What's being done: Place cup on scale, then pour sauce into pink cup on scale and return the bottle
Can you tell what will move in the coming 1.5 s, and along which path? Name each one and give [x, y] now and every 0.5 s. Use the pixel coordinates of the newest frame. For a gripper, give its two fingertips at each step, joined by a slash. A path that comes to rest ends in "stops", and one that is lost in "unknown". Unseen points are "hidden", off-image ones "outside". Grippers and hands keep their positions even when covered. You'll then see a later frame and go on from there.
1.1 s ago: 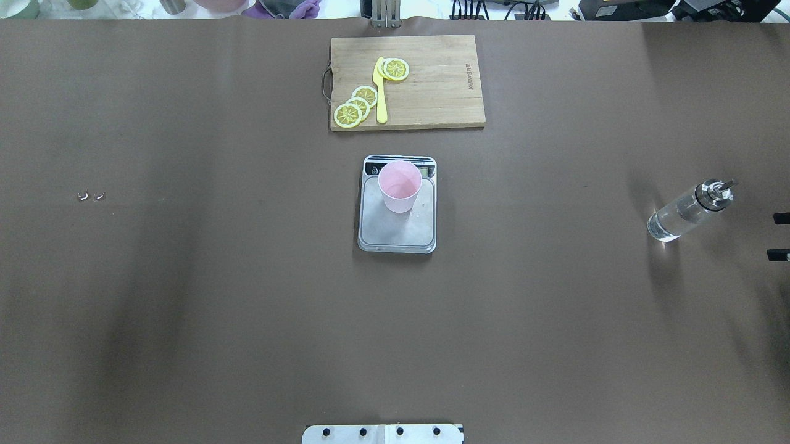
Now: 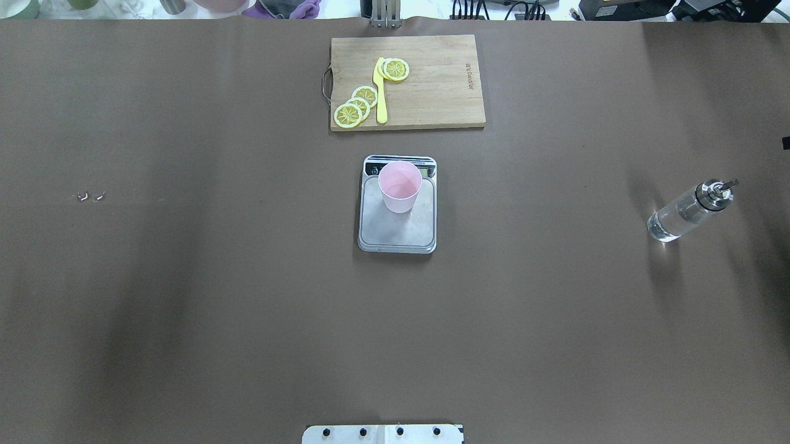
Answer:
robot's right gripper: [785, 143]/outside outside outside outside

